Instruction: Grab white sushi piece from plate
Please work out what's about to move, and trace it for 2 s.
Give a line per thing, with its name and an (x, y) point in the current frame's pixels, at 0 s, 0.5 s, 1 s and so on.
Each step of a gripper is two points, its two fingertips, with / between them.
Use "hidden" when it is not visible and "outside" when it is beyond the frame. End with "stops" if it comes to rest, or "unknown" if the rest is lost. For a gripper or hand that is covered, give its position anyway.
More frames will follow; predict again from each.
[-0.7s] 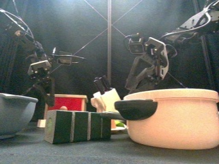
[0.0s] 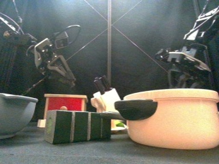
right gripper: (171, 100)/(184, 102) (181, 106)/(193, 108) (191, 112)/(202, 115) (195, 114)/(206, 119) (194, 115)/(205, 119)

